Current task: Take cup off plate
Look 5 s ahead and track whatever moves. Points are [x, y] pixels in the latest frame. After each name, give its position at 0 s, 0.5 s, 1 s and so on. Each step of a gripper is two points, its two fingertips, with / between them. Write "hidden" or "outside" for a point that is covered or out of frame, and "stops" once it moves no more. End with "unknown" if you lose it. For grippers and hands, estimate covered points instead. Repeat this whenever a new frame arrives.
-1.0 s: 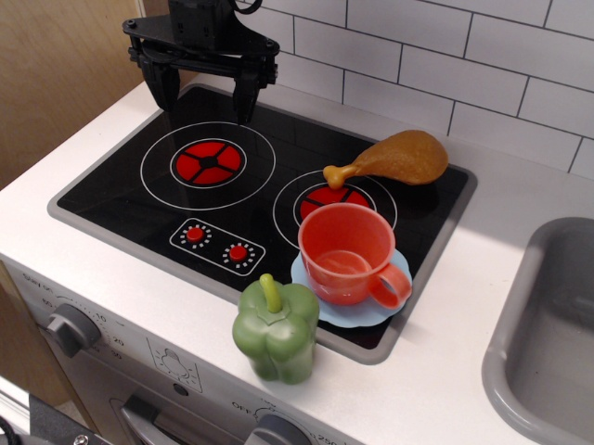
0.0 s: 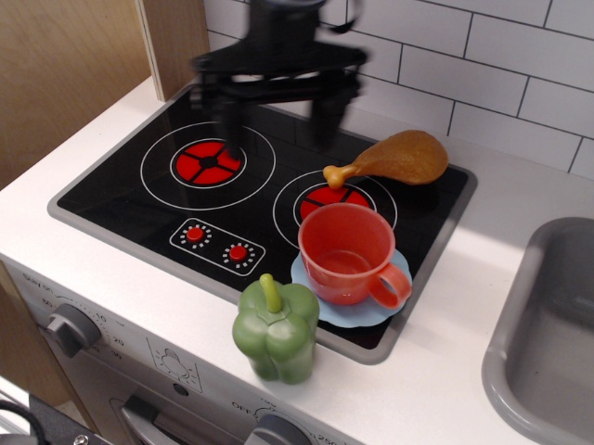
red cup: [351, 256] [351, 256] [351, 256] [351, 256] [346, 244] [340, 228] [309, 198] [239, 147] [211, 143] [213, 151] [213, 152]
black robot gripper: [233, 155]/[322, 150] [325, 230]/[407, 200] [371, 295]/[438, 249] [394, 338]/[451, 282] [397, 324]/[440, 281] [397, 298]/[423, 274] [367, 257]/[383, 244] [291, 193]/[308, 181] [259, 180]/[277, 168] [244, 172]/[284, 144] [231, 132]/[290, 93]

